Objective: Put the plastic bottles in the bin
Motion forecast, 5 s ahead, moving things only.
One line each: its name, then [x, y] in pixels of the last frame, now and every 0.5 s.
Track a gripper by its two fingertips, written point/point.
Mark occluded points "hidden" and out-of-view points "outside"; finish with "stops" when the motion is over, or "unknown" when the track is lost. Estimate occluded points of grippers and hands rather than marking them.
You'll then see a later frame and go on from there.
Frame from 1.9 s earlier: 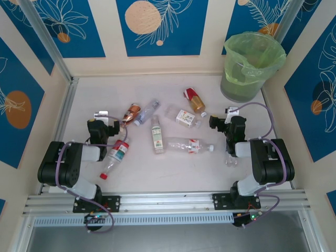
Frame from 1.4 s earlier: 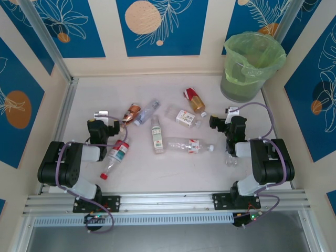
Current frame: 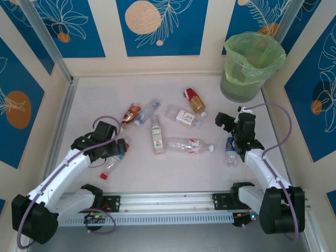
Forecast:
clear bottle with red cap: [116, 156] [117, 156] [117, 156] [120, 153] [135, 141] [152, 131] [167, 128] [169, 128] [172, 126] [187, 111] [212, 81]
robot's left gripper: [102, 152]/[121, 147] [104, 167]/[123, 163] [106, 165]/[124, 162] [111, 164]/[124, 163] [117, 156]/[128, 155] [148, 142]/[157, 144] [166, 139]/[171, 143] [169, 139]/[173, 144] [171, 137]/[175, 142] [163, 131]/[172, 139] [130, 130]/[148, 130]
robot's right gripper: [222, 115]/[238, 121] [223, 116]/[240, 123] [223, 117]/[240, 124] [223, 117]/[240, 125] [211, 115]/[226, 121] [189, 112]/[200, 116] [171, 118]/[179, 117] [166, 116]/[172, 115] [169, 114]/[174, 113] [186, 99]/[192, 101] [216, 66]/[222, 69]

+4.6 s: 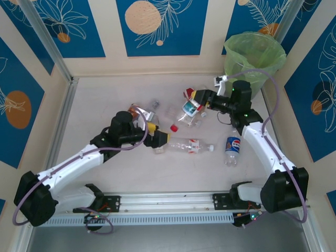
clear bottle with red cap: [191, 108] [217, 74] [248, 50] [266, 37] [249, 45] [252, 55] hidden hidden hidden hidden hidden
robot's left gripper: [159, 128]/[170, 136] [128, 130]/[146, 129] [121, 136]/[140, 134] [121, 136]/[140, 134] [123, 138]/[141, 136] [123, 139]/[142, 137] [125, 140]/[143, 138] [126, 140]/[144, 138] [121, 140]/[140, 137] [115, 133]/[134, 132] [113, 127]/[131, 129]
robot's right gripper: [192, 94]/[198, 96] [221, 61]/[228, 64] [263, 33]/[268, 41] [273, 26]/[281, 34] [243, 38]/[255, 40] [250, 43]/[261, 46] [244, 51]/[259, 55] [244, 48]/[261, 53] [243, 39]/[262, 46] [231, 67]/[249, 73] [223, 88]/[240, 93]

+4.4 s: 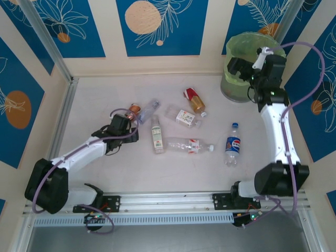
small brown coffee bottle: [130, 115] [130, 115] [130, 115] [130, 115] [130, 115] [132, 115] [140, 112] [151, 111] [165, 112] [168, 112] [170, 113]
robot's left gripper: [115, 135]/[133, 133] [113, 128]/[130, 129] [116, 127]/[129, 130] [121, 129]/[129, 131] [123, 129]/[128, 131] [120, 127]/[126, 128] [128, 124]/[133, 126] [146, 126]/[150, 128] [162, 129]/[165, 131] [165, 129]/[168, 132] [167, 130]/[169, 133]
robot's right gripper: [233, 60]/[251, 67] [223, 87]/[240, 91] [223, 91]/[239, 96] [220, 93]/[236, 97] [214, 97]/[229, 102] [205, 103]/[218, 111] [195, 109]/[209, 115] [186, 108]/[198, 111] [174, 108]/[181, 110] [168, 104]/[173, 103] [166, 106]/[171, 104]

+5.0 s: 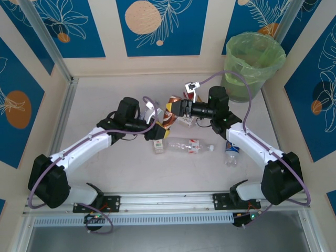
small brown coffee bottle: [170, 113] [173, 113] [175, 112] [191, 104] [207, 82] [228, 52] [243, 43] [251, 43] [251, 48] hidden hidden
robot's left gripper: [167, 130]/[169, 133] [167, 130]/[169, 133] [165, 126]/[171, 136] [149, 117]/[164, 123] [133, 118]/[151, 120] [132, 120]/[150, 121] [132, 123]/[150, 125] [133, 123]/[151, 125] stops
robot's right gripper: [166, 106]/[171, 104] [167, 106]/[171, 105] [169, 106]/[173, 105] [189, 96]/[195, 98] [208, 72]/[213, 75] [232, 41]/[237, 46] [252, 33]/[257, 39] [252, 33]/[261, 37] [253, 42]/[264, 46] [256, 45]/[268, 52] [251, 49]/[265, 57]

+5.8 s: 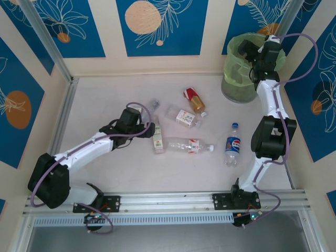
Pepsi bottle with blue cap: [233, 146] [233, 146] [233, 146] [233, 146] [233, 146] [228, 146] [226, 145] [227, 144] [227, 141] [227, 139] [225, 132]
robot's right gripper: [246, 43]/[261, 52] [240, 44]/[259, 47] [221, 67]/[238, 66] [221, 113]/[238, 119] [227, 126]/[244, 136] [220, 133]/[236, 141] [220, 134]/[235, 140] [220, 137]/[235, 141] [223, 134]/[234, 136] [224, 130]/[234, 132] [221, 122]/[230, 125]

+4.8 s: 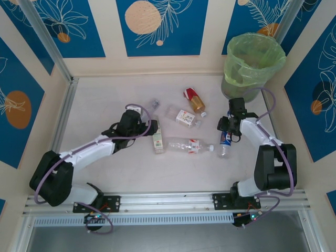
Pepsi bottle with blue cap: [226, 136] [223, 126] [228, 104] [235, 78] [244, 52] [256, 27] [247, 30] hidden hidden hidden hidden
robot's left gripper: [137, 124]/[155, 124] [138, 120]/[156, 121] [153, 118]/[166, 122] [157, 115]/[170, 120] [157, 116]/[170, 120] [156, 116]/[168, 120] [153, 116]/[167, 120] [153, 117]/[166, 120] [153, 118]/[166, 121] stops
robot's right gripper: [222, 127]/[231, 130] [218, 117]/[226, 119] [218, 99]/[227, 101] [224, 66]/[233, 68] [245, 39]/[253, 43] [255, 13]/[267, 16] [239, 24]/[250, 24] [231, 22]/[243, 21] [235, 32]/[246, 30] [249, 36]/[264, 37] [243, 37]/[260, 39]

